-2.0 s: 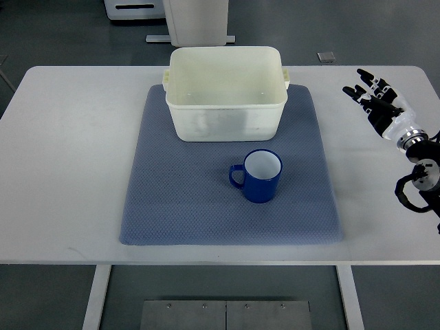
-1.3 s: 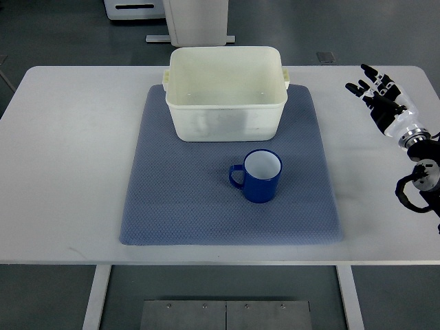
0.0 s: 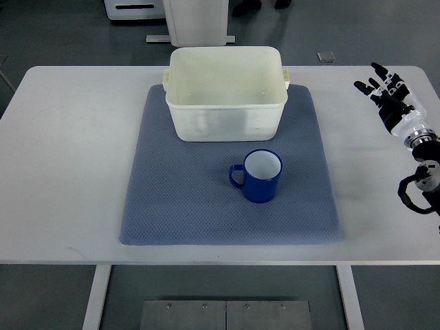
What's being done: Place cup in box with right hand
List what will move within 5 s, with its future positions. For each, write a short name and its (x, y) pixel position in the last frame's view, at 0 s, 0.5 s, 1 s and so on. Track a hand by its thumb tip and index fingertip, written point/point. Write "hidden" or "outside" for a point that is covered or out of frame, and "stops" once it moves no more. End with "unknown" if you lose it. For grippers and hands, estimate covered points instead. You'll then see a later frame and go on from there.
right five-fingered robot hand: (355, 83)/(372, 63) (335, 86)/(351, 67) (318, 73)/(332, 50) (264, 64)/(271, 21) (235, 131)/(227, 72) (239, 156)/(223, 95) (241, 169)/(226, 110) (247, 176)/(231, 119) (252, 182)/(238, 127) (252, 188)/(239, 133) (254, 192)/(240, 138)

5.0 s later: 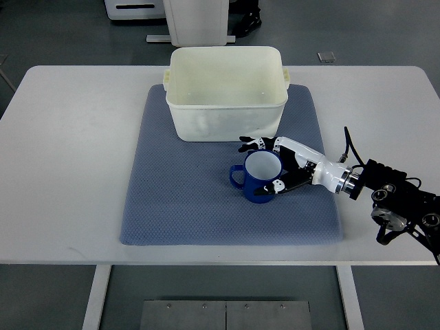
blue mug: (261, 176) (260, 175) (261, 162) (278, 106) (270, 65) (257, 59) (254, 72) (251, 79) (250, 83) (215, 118) (206, 124)
right five-fingered robot hand: (254, 192)/(240, 138) (257, 192)/(246, 143) (257, 174)/(251, 134) (275, 119)/(269, 74) (264, 76)/(265, 31) (248, 69)/(257, 27) (243, 80)/(258, 43) (240, 84)/(257, 49) (241, 82)/(247, 45) (249, 73)/(256, 34) (287, 60)/(297, 22)

